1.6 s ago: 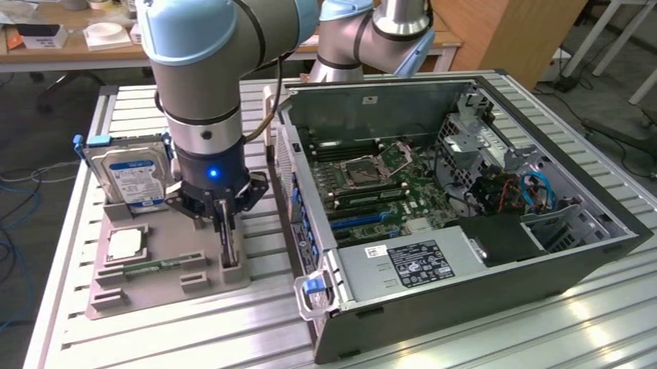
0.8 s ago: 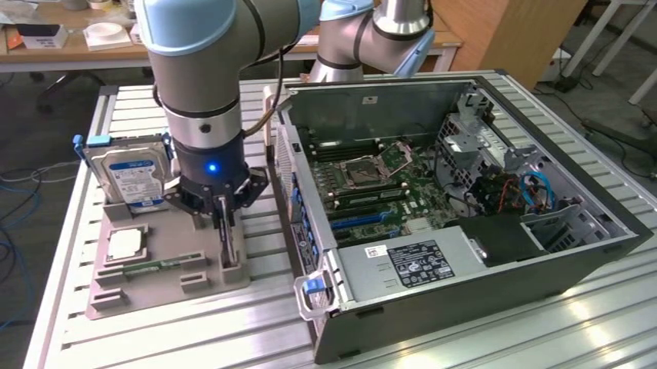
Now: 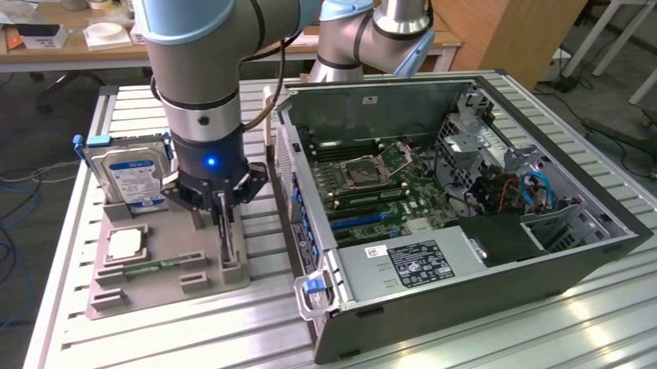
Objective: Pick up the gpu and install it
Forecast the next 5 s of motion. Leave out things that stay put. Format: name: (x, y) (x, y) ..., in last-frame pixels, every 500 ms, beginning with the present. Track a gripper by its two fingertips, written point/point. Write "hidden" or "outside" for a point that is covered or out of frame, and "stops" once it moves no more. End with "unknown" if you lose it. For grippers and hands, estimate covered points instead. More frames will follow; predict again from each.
graphics card: (226, 225) (225, 223) (224, 220) (223, 217) (223, 215) (222, 213) (221, 210) (221, 207) (220, 204) (220, 201) (220, 198)
gripper: (229, 221)/(218, 223) (229, 219)/(217, 220) (228, 216)/(217, 217) (228, 212)/(216, 214) (227, 210)/(216, 212) (227, 208)/(215, 210) (227, 205)/(215, 207) (226, 203)/(214, 205) (226, 200)/(213, 201) (225, 197)/(213, 199) (225, 194)/(212, 196)

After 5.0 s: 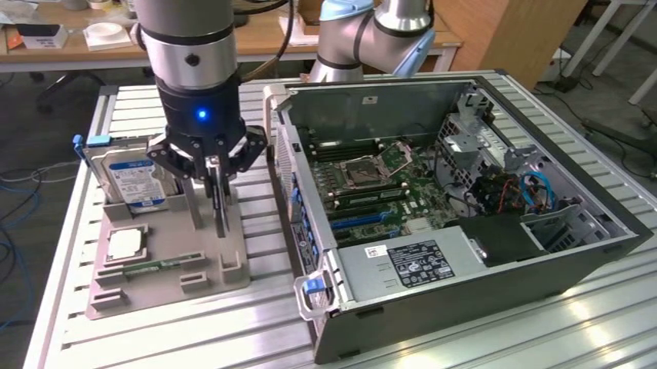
graphics card: (220, 198) (218, 193) (217, 189) (217, 186) (217, 184) (217, 182) (217, 180) stops
gripper: (225, 194)/(212, 196) (224, 190)/(211, 191) (223, 185)/(210, 187) (222, 182)/(210, 184) (222, 180)/(209, 182) (222, 180)/(209, 182) stops

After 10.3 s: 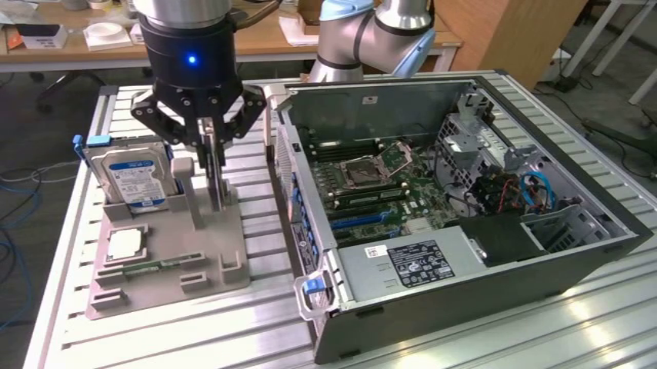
graphics card: (214, 166) (213, 164) (213, 162) (212, 160) (212, 158) (211, 156) (211, 153) (210, 151) (210, 148) (209, 145) (208, 142)
gripper: (220, 166)/(206, 167) (219, 164)/(206, 165) (219, 162)/(205, 164) (219, 160)/(205, 162) (218, 158)/(204, 160) (218, 156)/(204, 158) (218, 155)/(204, 156) (217, 153)/(203, 154) (217, 150)/(203, 152) (217, 148)/(202, 149) (216, 145)/(202, 146)

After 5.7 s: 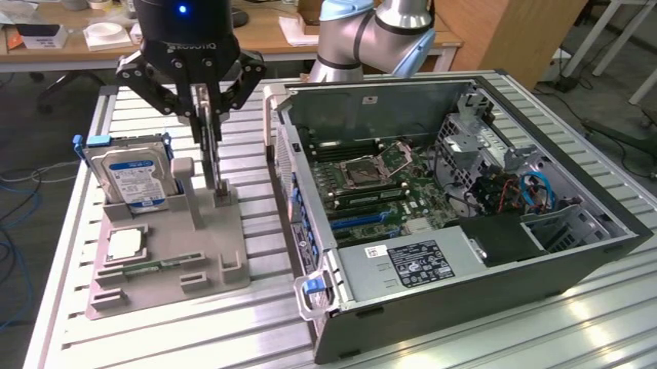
graphics card: (207, 138) (207, 134) (206, 129) (204, 124) (206, 122) (207, 120) (211, 120) (218, 119) (225, 119) (231, 118) (236, 118)
gripper: (215, 141)/(201, 143) (215, 138)/(200, 139) (214, 134)/(199, 135) (213, 130)/(198, 131) (213, 127)/(198, 129) (215, 127)/(200, 128) (220, 126)/(205, 128) (226, 126)/(211, 127) (232, 125)/(217, 127) (237, 125)/(222, 126) (242, 124)/(227, 126)

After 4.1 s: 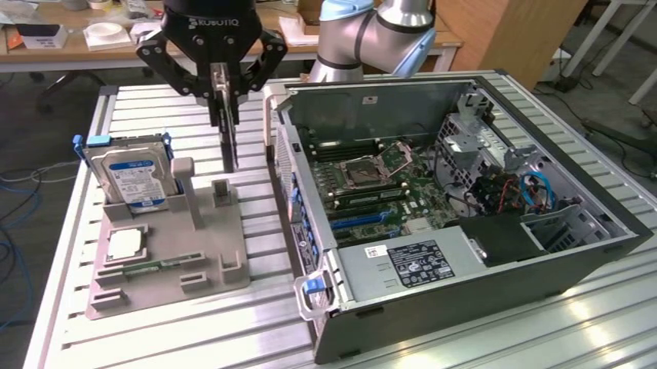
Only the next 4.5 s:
graphics card: (226, 119) (232, 118) (237, 118) (242, 117) (247, 117) (252, 117) (257, 116) (262, 116) (268, 116) (271, 116)
gripper: (233, 125)/(218, 127) (238, 125)/(223, 126) (243, 124)/(228, 126) (246, 124)/(232, 125) (250, 124)/(235, 125) (254, 123)/(240, 124) (259, 123)/(245, 124) (263, 123)/(249, 124) (269, 122)/(255, 123) (274, 122)/(260, 123)

